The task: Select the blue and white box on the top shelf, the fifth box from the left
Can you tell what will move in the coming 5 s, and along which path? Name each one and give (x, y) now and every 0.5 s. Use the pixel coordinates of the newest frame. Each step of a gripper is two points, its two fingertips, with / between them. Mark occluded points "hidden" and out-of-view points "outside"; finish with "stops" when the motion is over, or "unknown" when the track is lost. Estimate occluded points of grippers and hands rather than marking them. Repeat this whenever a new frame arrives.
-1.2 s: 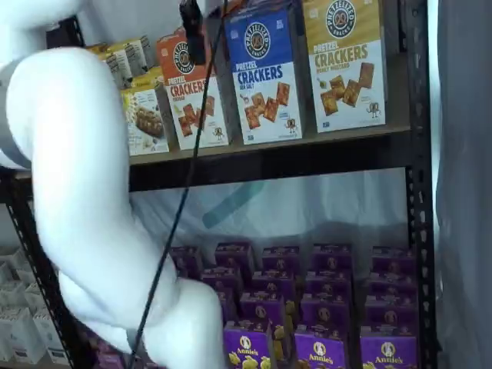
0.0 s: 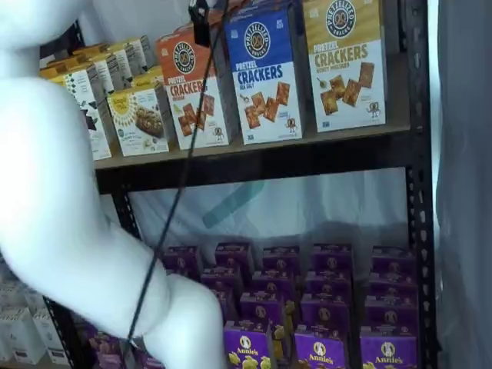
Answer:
robot gripper: (202, 45)/(211, 43) (214, 37)/(222, 35) (228, 32)/(234, 29) (238, 36)/(244, 34) (245, 41)/(251, 38) (247, 43)/(253, 40) stops

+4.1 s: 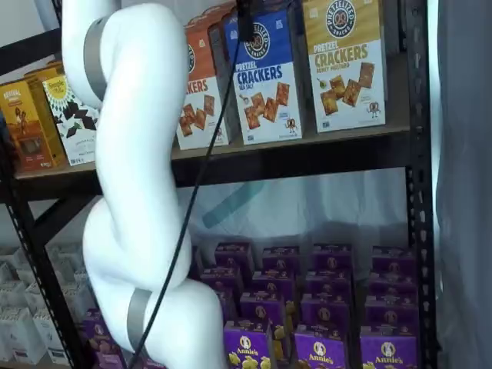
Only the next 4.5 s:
blue and white pretzel crackers box: (265, 76) (265, 77) (265, 77) (264, 78) (264, 78) (263, 78) (257, 79) (244, 85) (238, 100) (236, 117)
robot gripper: (246, 42)/(252, 39) (245, 44)/(252, 41) (244, 46)/(251, 43) (244, 48)/(251, 45) (245, 48)/(251, 45) (245, 47)/(251, 45) (238, 49)/(244, 46) (222, 55)/(230, 53) (215, 70)/(224, 66) (211, 85)/(220, 81)

